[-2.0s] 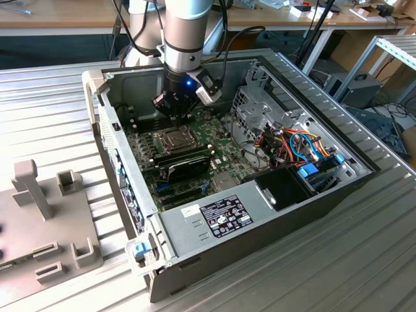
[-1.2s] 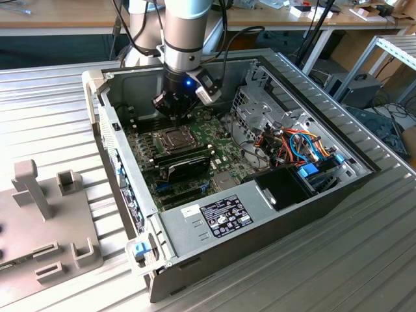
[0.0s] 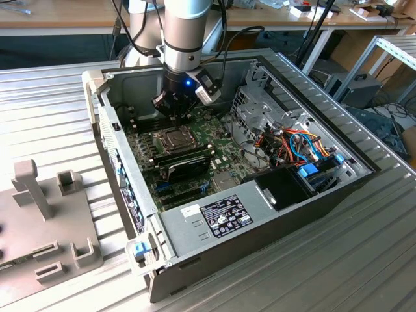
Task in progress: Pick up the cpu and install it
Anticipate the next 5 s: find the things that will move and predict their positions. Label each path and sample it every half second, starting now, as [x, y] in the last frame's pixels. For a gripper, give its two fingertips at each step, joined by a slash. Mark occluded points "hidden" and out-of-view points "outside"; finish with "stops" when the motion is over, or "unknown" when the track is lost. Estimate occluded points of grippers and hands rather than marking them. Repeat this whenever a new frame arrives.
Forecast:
gripper: [177, 123]/[176, 124] [177, 124]/[176, 124] [177, 124]/[176, 124] [177, 122]/[177, 122] [177, 121]/[177, 121] [177, 121]/[177, 121] [177, 119]/[177, 119] [177, 114]/[177, 114] [175, 116]/[175, 117] [173, 119]/[173, 119] [172, 120]/[172, 120]

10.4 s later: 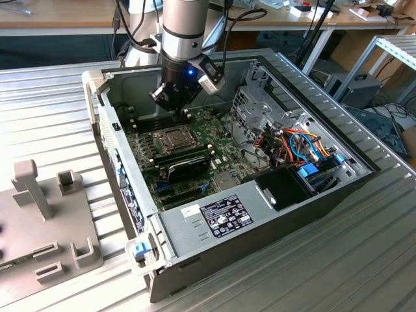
gripper: [176, 117]/[176, 117] [176, 119]/[176, 119] [178, 120]/[177, 120] [178, 121]/[177, 122] [177, 123]/[177, 123] stops

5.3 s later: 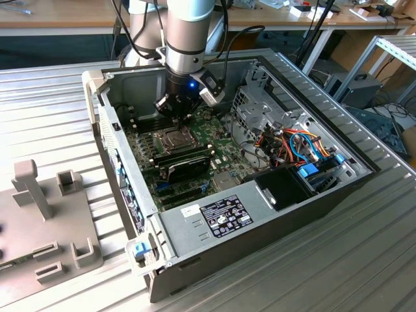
gripper: [179, 125]/[179, 125] [179, 122]/[179, 122] [180, 118]/[180, 118] [180, 115]/[180, 115] [181, 111]/[181, 111] [181, 112]/[181, 112] [180, 112]/[180, 112] [180, 115]/[180, 115] [180, 118]/[180, 119] [180, 121]/[180, 121] [181, 123]/[181, 123]

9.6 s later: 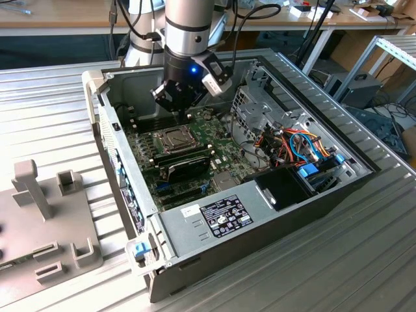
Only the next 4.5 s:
gripper: [180, 120]/[179, 120] [180, 119]/[180, 119] [180, 119]/[180, 119] [183, 123]/[182, 123] [185, 128]/[185, 128] [184, 129]/[183, 129] [182, 130]/[181, 130] [181, 132]/[181, 132] [179, 134]/[179, 135] [177, 136]/[176, 136]

